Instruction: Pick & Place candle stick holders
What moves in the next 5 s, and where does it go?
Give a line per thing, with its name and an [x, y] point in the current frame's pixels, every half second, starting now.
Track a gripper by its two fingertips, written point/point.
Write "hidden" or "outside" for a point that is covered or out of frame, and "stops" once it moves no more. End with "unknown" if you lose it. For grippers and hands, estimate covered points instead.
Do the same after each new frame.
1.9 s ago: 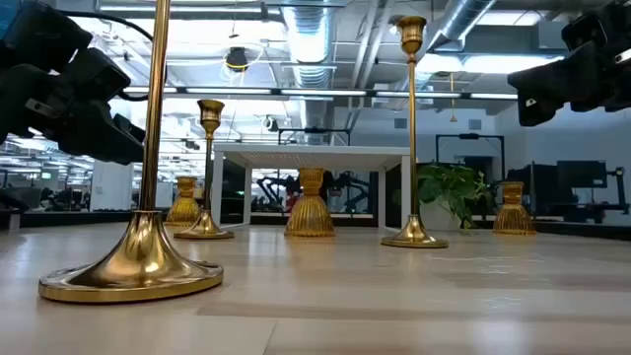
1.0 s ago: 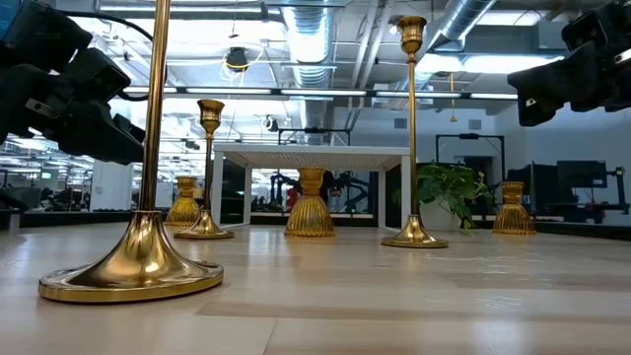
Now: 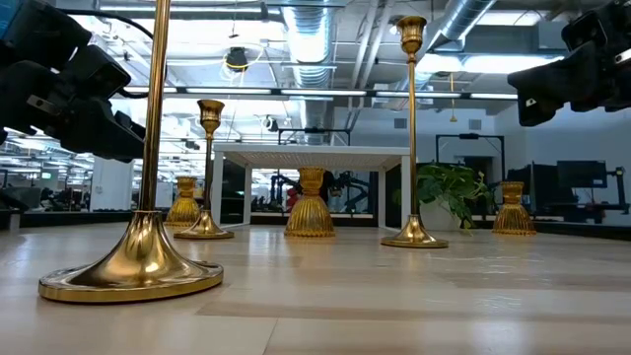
robot's left gripper: [150, 158]/[150, 158] [151, 157]/[150, 157] [152, 155]/[151, 155] [153, 152]/[153, 152] [154, 151]/[154, 150] [156, 147]/[156, 146] [158, 145]/[157, 144] stops
robot's right gripper: [509, 80]/[509, 80] [509, 80]/[509, 80] [509, 80]/[509, 80] [509, 80]/[509, 80] [509, 81]/[509, 81] [505, 79]/[505, 79] [500, 72]/[500, 72] [477, 75]/[477, 75] [449, 104]/[449, 104] [431, 109]/[422, 121] [395, 112]/[386, 128]

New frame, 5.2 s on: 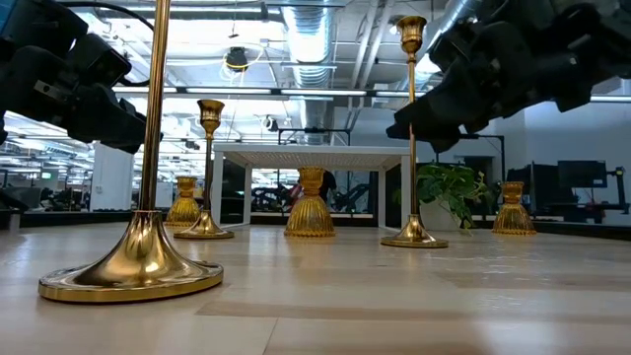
tall brass candlestick holder: [414, 135] [414, 129] [379, 97] [343, 66] [354, 85] [368, 103] [371, 109] stops
robot's right gripper: [394, 120]/[387, 132] [397, 93]/[397, 94] [379, 18]/[379, 18] [334, 29]/[334, 30] [346, 72]/[346, 72] [364, 93]/[364, 93] [365, 96]/[365, 96] [356, 109]/[356, 109] [359, 100]/[361, 102] [377, 87]/[383, 94] [433, 89]/[439, 96]

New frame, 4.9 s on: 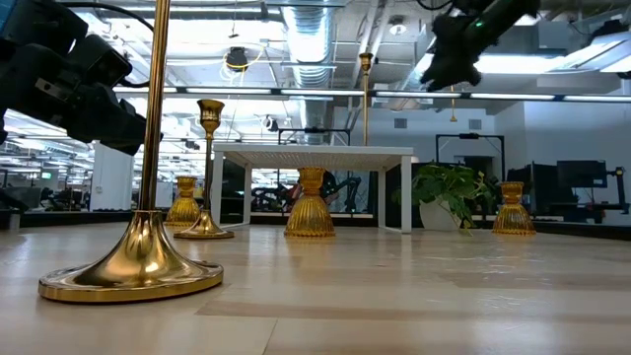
amber ribbed glass candle holder: [514, 209] [514, 209] [514, 209] [514, 209] [513, 209] [511, 209] [510, 209] [514, 209] [522, 209] [525, 194] [484, 144]
robot's right gripper: [423, 85]/[429, 93] [452, 110]/[457, 117] [488, 147]/[493, 148] [487, 165]/[492, 165] [519, 184]/[524, 183] [522, 190]/[526, 188] [503, 179]/[508, 178] [495, 181]/[500, 179] [516, 198]/[520, 196] [525, 183]/[525, 183] [483, 123]/[483, 123]

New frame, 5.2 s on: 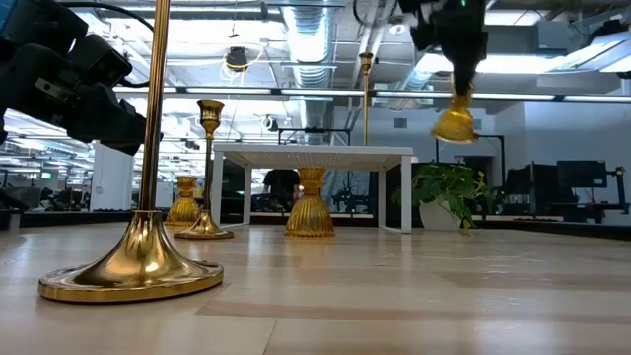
amber ribbed glass candle holder: [456, 117] [402, 96] [375, 113] [370, 118] [369, 122] [367, 128] [373, 131] stops
robot's left gripper: [159, 142]/[158, 141] [159, 142]/[158, 141] [158, 146]/[157, 146] [156, 153]/[156, 153] [157, 152]/[157, 152] [157, 152]/[156, 152] [157, 152]/[157, 152] [157, 152]/[156, 152] [155, 160]/[155, 160] [153, 171]/[152, 171] [155, 168]/[154, 167]
robot's right gripper: [458, 94]/[458, 94] [399, 66]/[399, 66] [380, 97]/[379, 97] [380, 103]/[380, 103] [378, 103]/[378, 103] [375, 109]/[375, 109] [375, 110]/[374, 110] [370, 75]/[370, 75] [367, 55]/[367, 55] outside outside

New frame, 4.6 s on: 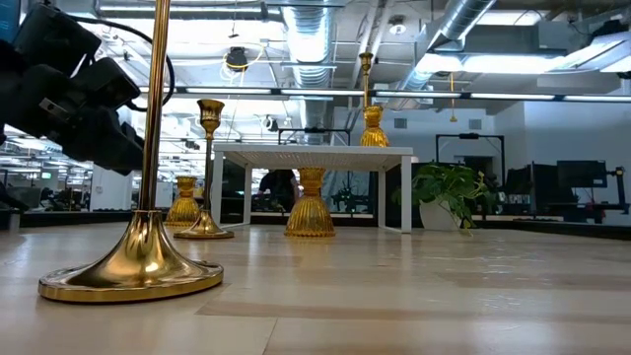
robot's left gripper: [153, 170]/[153, 170] [156, 166]/[155, 166] [159, 161]/[158, 161] [170, 144]/[170, 144] [180, 154]/[175, 151] [199, 161]/[192, 156] [204, 171]/[199, 167] [204, 171]/[198, 168] [200, 175]/[193, 171] [191, 160]/[183, 155] [182, 161]/[182, 163]
robot's right gripper: outside [429, 1]/[429, 1] [447, 61]/[447, 61] [452, 66]/[452, 66] [453, 65]/[453, 65] [453, 66]/[453, 66] [453, 65]/[453, 65] [453, 67]/[453, 67] stops

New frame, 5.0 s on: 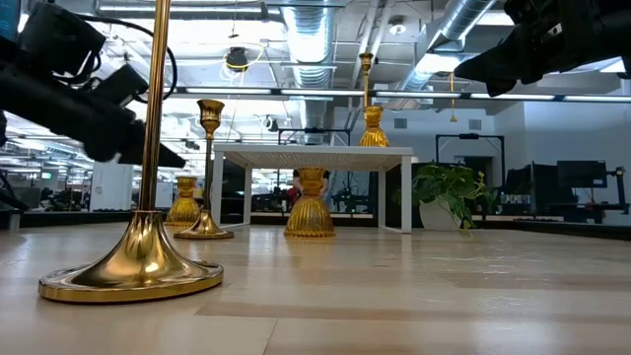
robot's left gripper: [182, 161]/[182, 163] [175, 123]/[179, 132] [179, 138]/[181, 140] [190, 153]/[190, 153] [190, 133]/[190, 133] [181, 164]/[181, 164] [185, 164]/[185, 164] [187, 163]/[188, 163] [178, 184]/[180, 185] [184, 162]/[186, 162] [195, 163]/[198, 164]

